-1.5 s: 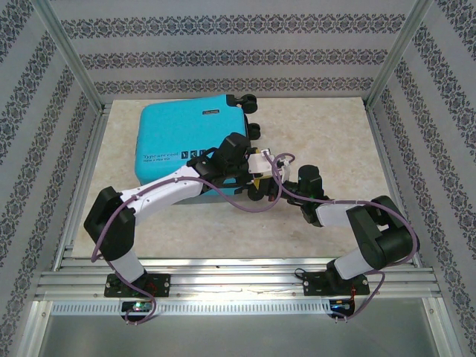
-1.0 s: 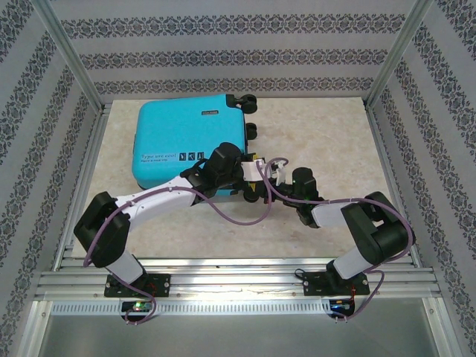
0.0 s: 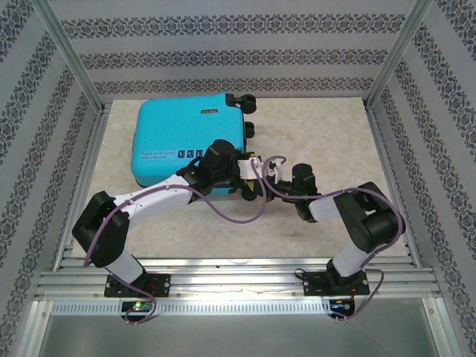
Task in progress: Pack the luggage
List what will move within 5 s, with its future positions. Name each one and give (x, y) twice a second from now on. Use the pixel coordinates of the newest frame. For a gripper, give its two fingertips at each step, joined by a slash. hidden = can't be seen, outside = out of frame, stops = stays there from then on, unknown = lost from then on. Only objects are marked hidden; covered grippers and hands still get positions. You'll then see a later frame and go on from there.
robot's left gripper: (258, 161)/(260, 172) (261, 165)/(262, 175) (263, 175)/(263, 175) (249, 137)/(258, 157) (205, 129)/(226, 142) (148, 142)/(172, 144) (164, 147)/(183, 149) (207, 146)/(225, 157) (231, 156)/(244, 175) (243, 157)/(252, 179) (247, 155)/(252, 176)
robot's right gripper: (249, 181)/(249, 181) (250, 175)/(253, 173) (247, 175)/(251, 172) (248, 178)/(252, 176) (244, 183)/(248, 179) (239, 192)/(243, 188) (237, 187)/(240, 184) stops

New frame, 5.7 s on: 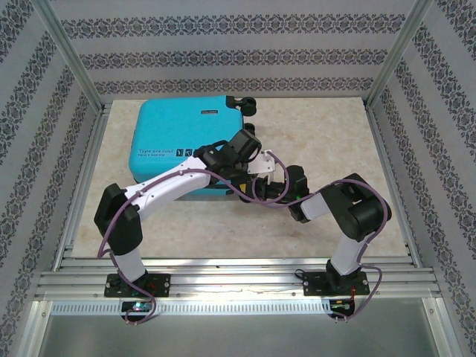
turquoise wheeled suitcase: (189, 145) (189, 145) (188, 147) (186, 148) (185, 150) (183, 152) (184, 156) (184, 158) (199, 155) (210, 147) (226, 131)
robot's left gripper: (248, 163)/(250, 171) (249, 165)/(250, 174) (246, 167)/(247, 177) (245, 170)/(246, 179) (243, 177)/(244, 186) (241, 176)/(242, 185) (241, 183)/(242, 192) (239, 187)/(240, 197) (235, 179)/(240, 198) (222, 167)/(234, 183) (196, 151)/(212, 161)
robot's right gripper: (240, 184)/(240, 184) (243, 180)/(243, 180) (241, 180)/(241, 180) (240, 181)/(240, 181) (242, 168)/(242, 168) (239, 156)/(239, 156) (245, 146)/(245, 146) (249, 147)/(249, 147) (259, 144)/(259, 144) (274, 151)/(274, 151) (277, 159)/(277, 159)

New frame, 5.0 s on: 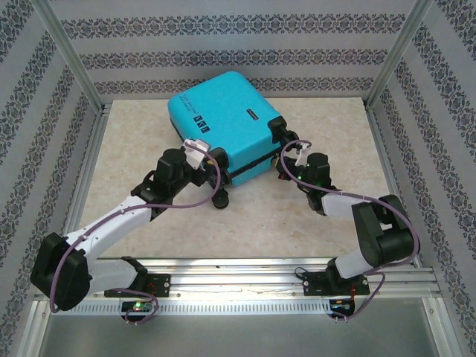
robot's left gripper: (196, 151)/(212, 161) (185, 153)/(203, 159) (193, 167)/(213, 170) (203, 174)/(223, 176) (204, 170)/(227, 173) (208, 168)/(232, 172) (205, 170)/(231, 174) (205, 171)/(231, 175) (205, 173)/(229, 176) (208, 175)/(225, 177) (200, 173)/(213, 174)
robot's right gripper: (277, 159)/(277, 159) (271, 169)/(271, 169) (271, 169)/(271, 169) (271, 169)/(271, 168) (271, 169)/(271, 169) (270, 169)/(270, 169) (270, 169)/(270, 169) (270, 169)/(270, 169) (270, 170)/(270, 170) (270, 170)/(270, 170) (267, 172)/(267, 172)

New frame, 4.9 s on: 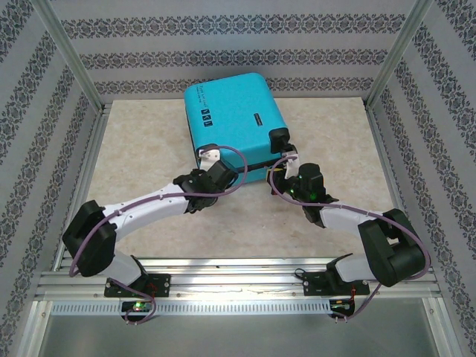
turquoise wheeled suitcase: (234, 130) (233, 132) (228, 135) (226, 136) (228, 137) (229, 137) (229, 137) (231, 136) (231, 136) (228, 135) (226, 134)
robot's left gripper: (202, 173)/(215, 174) (197, 171)/(209, 172) (185, 173)/(197, 174) (184, 175)/(196, 176) (192, 177)/(203, 177) (193, 177)/(205, 177) (196, 177)/(207, 176) (199, 178)/(211, 177) (199, 178)/(211, 177) (192, 178)/(203, 178) (185, 173)/(196, 174)
robot's right gripper: (267, 171)/(267, 171) (267, 172)/(267, 172) (266, 177)/(266, 177) (258, 185)/(262, 183) (256, 186)/(263, 183) (257, 183)/(264, 180) (260, 179)/(267, 177) (264, 178)/(265, 178) (267, 178)/(267, 178) stops

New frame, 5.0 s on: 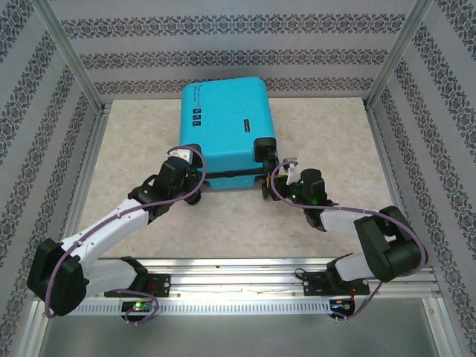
turquoise wheeled suitcase: (226, 134) (225, 134) (222, 135) (222, 134) (222, 134) (222, 134) (222, 134) (221, 134) (220, 135) (219, 135) (217, 137)
robot's left gripper: (185, 173)/(197, 174) (179, 168)/(190, 170) (174, 161)/(192, 167) (169, 149)/(191, 155) (185, 152)/(208, 158) (227, 156)/(248, 164) (247, 163)/(268, 171) (249, 167)/(269, 175) (252, 169)/(264, 174) (249, 170)/(261, 175) (239, 175)/(250, 181)
robot's right gripper: (269, 177)/(269, 177) (273, 172)/(274, 172) (268, 173)/(269, 173) (267, 172)/(267, 172) (267, 171)/(267, 171) (267, 171)/(267, 171) (268, 172)/(268, 172) (270, 172)/(270, 172) (269, 172)/(269, 172) (269, 173)/(269, 173) (266, 168)/(266, 168)

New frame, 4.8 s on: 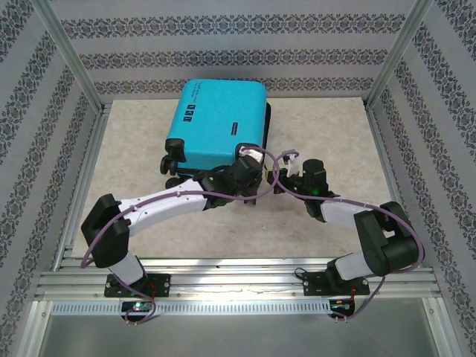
turquoise wheeled suitcase: (218, 135) (215, 140) (212, 145) (209, 150) (208, 151) (208, 151) (212, 150) (216, 146) (227, 138) stops
robot's left gripper: (243, 173)/(255, 179) (233, 179)/(243, 186) (221, 193)/(229, 201) (214, 198)/(223, 207) (205, 201)/(213, 210) (205, 201)/(213, 210) (201, 192)/(212, 204) (183, 173)/(202, 184) (156, 158)/(179, 160) (134, 146)/(159, 142) (161, 170)/(178, 159)
robot's right gripper: (267, 171)/(267, 171) (264, 163)/(264, 162) (275, 145)/(275, 145) (271, 147)/(271, 147) (268, 154)/(268, 154) (278, 144)/(279, 144) (281, 147)/(281, 147) (280, 159)/(280, 159) (277, 176)/(277, 176) (274, 182)/(274, 182) (273, 182)/(273, 182)

